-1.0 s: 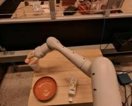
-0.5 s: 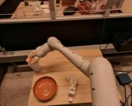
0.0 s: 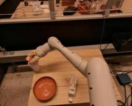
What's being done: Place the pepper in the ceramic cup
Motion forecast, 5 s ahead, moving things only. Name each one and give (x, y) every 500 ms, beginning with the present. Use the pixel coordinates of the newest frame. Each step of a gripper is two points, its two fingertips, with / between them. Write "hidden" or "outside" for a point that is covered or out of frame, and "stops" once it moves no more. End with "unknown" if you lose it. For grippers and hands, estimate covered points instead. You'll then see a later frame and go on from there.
orange pepper: (29, 59) (32, 63) (33, 64) stops
robot's right gripper: (31, 66)/(27, 53) (32, 66)/(28, 53) (34, 65)/(28, 53) stops

